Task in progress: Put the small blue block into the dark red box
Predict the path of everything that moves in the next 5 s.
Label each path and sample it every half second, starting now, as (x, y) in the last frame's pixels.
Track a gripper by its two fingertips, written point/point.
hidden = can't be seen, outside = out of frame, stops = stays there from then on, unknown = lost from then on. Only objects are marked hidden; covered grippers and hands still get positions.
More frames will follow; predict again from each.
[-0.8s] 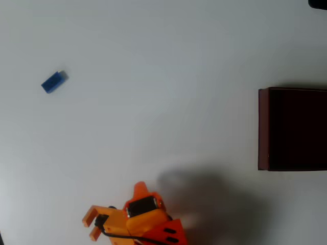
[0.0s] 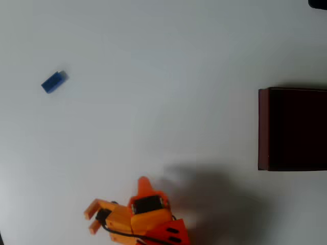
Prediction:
gripper: (145, 188)/(144, 185) (148, 186)/(154, 181) (113, 188)/(130, 192) (82, 157)/(99, 170) (54, 130)/(70, 146) (46, 110)/(63, 124) (33, 93)/(49, 107) (28, 84)/(45, 98) (40, 87)/(57, 101) (37, 80)/(54, 93) (49, 67)/(54, 70)

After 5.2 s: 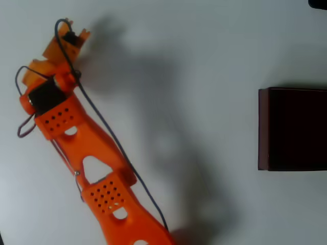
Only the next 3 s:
gripper: (57, 73)/(62, 76) (148, 84)/(154, 84) (255, 132)/(262, 130) (289, 161)/(301, 157) (247, 154)/(256, 147) (151, 185)/(151, 185) (129, 194)/(129, 194)

